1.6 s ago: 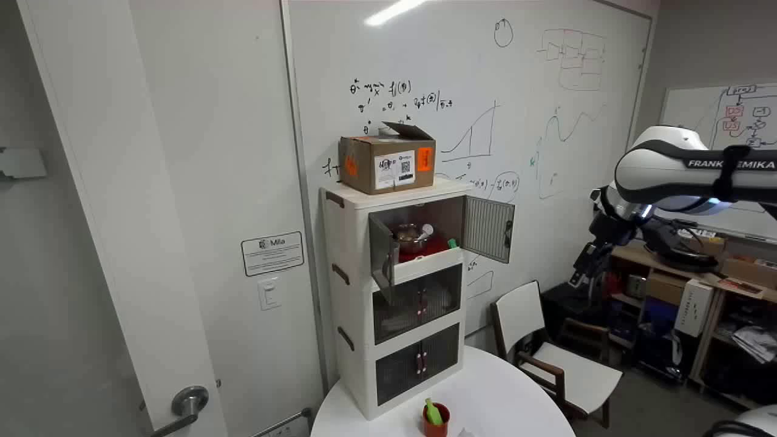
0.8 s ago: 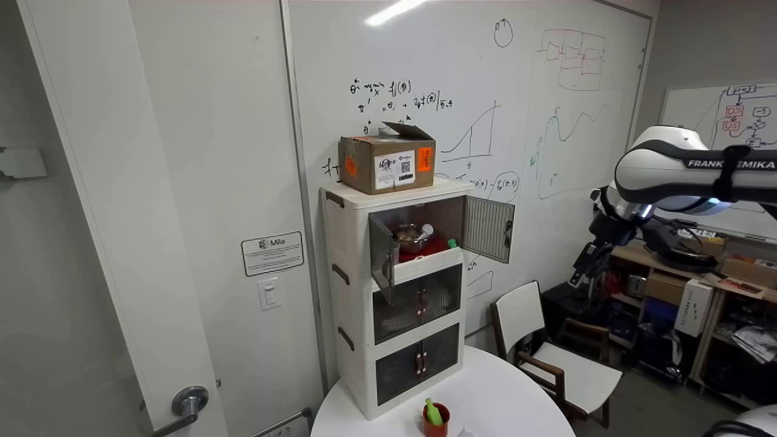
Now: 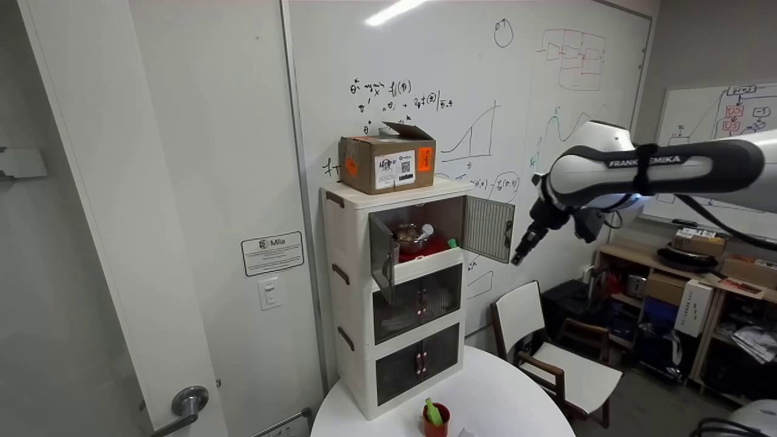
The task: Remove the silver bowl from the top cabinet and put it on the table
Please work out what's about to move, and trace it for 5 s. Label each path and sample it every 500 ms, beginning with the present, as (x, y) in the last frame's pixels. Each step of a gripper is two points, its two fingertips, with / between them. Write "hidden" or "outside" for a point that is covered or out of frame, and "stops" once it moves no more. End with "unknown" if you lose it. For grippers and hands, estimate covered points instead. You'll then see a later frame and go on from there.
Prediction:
gripper: (527, 250)/(515, 263) (480, 239)/(460, 244) (462, 231)/(440, 231) (473, 233)/(450, 231) (488, 245)/(463, 236) (469, 249)/(447, 236) (453, 240)/(433, 226) (443, 237)/(424, 223) (433, 242)/(413, 229) (429, 245)/(410, 233) (424, 244)/(415, 238)

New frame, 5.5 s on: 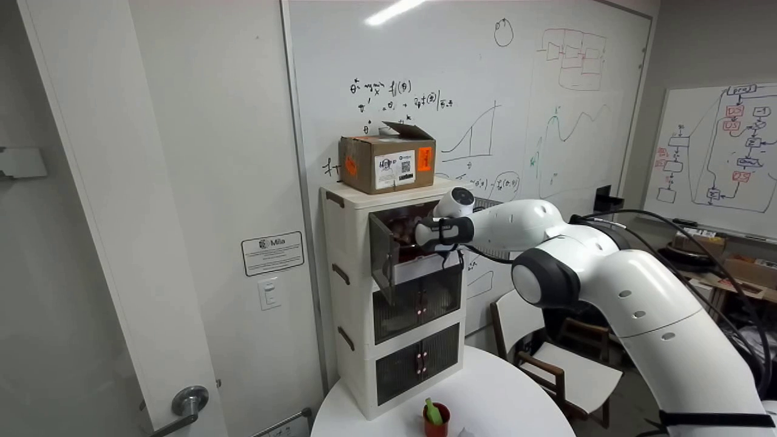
silver bowl: (409, 232) (414, 230) (418, 231) (423, 233) (429, 235) (438, 240) (453, 265) (463, 282) (466, 292) (467, 308) (475, 351)
gripper: (424, 241)/(423, 241) (434, 240)/(433, 239) (447, 238)/(446, 237) (450, 238)/(449, 237) (445, 244)/(444, 243) (460, 250)/(459, 248) (478, 274)/(477, 273) (490, 295)/(488, 294) (490, 295)/(489, 294) (490, 322)/(489, 321) (493, 370)/(492, 369)

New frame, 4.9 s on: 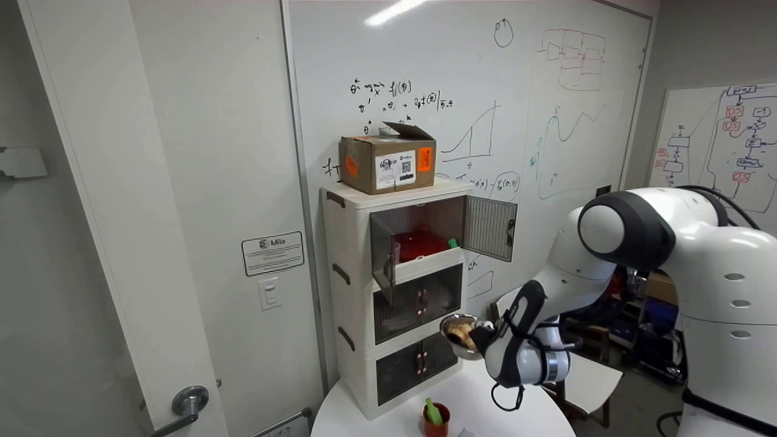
silver bowl: (466, 336) (497, 388) (518, 402) stops
gripper: (486, 354)/(485, 352) (518, 410)/(517, 408) (532, 423)/(531, 422) (531, 434)/(525, 420) outside/(517, 411) (532, 431)/(517, 403) outside/(510, 412) (522, 422)/(494, 404) (513, 407)/(482, 401) (526, 384)/(496, 386) (544, 365)/(521, 367)

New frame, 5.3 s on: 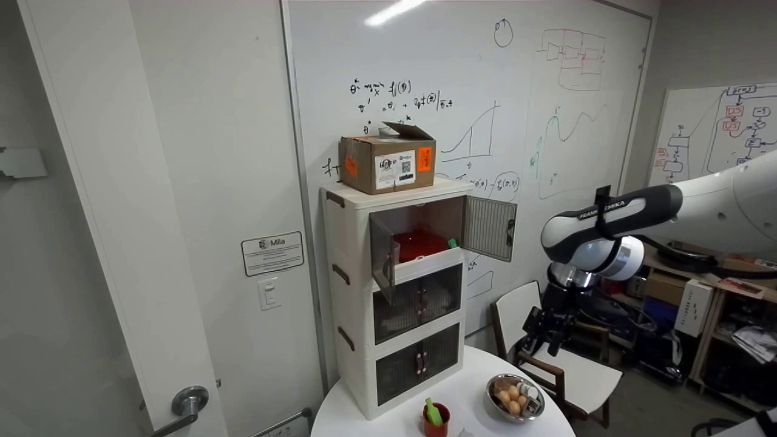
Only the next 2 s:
gripper: (552, 355)/(528, 353) (551, 349)/(528, 342) (551, 349)/(528, 342) (575, 336)/(553, 336) (573, 291)/(551, 295)

